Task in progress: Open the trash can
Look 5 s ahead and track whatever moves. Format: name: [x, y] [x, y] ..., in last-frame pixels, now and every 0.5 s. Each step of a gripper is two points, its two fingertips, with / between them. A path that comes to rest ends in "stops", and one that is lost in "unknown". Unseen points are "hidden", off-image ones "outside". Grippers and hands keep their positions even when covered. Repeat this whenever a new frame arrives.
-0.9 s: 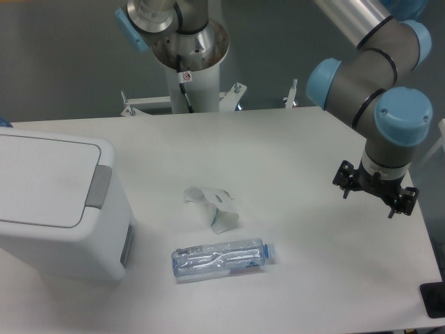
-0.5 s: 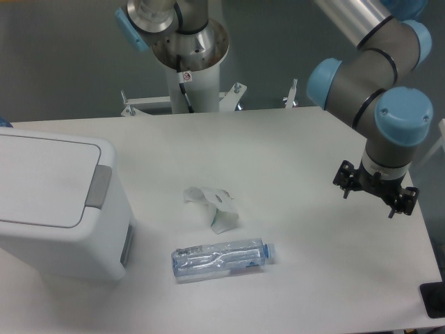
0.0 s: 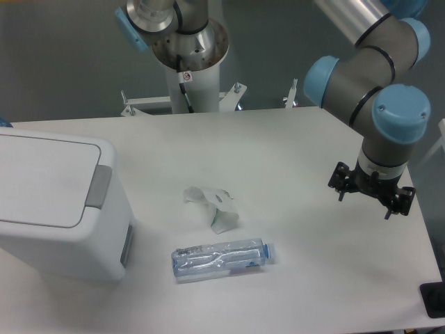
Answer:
white trash can lid: [42, 180] [42, 180] [42, 180] [42, 180] [42, 180] [42, 180] [40, 178] [35, 170] hidden hidden hidden
gripper: [389, 214]/[346, 198] [352, 216]/[307, 207] [299, 211]/[253, 202] [245, 210]/[194, 201] [188, 203]/[135, 193] [158, 202]/[104, 192] [152, 200]/[99, 190] [159, 201]/[107, 191] [159, 200]/[107, 191] [182, 201]/[129, 194] [279, 204]/[230, 195]

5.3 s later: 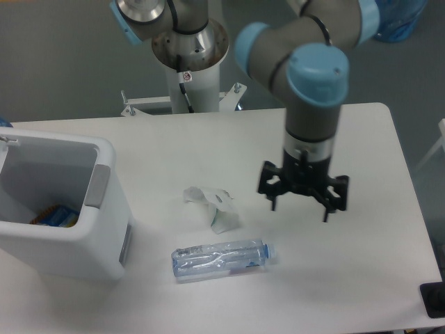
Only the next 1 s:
gripper: [323, 218]/[275, 209] [371, 213]/[328, 198] [372, 213]/[330, 197]

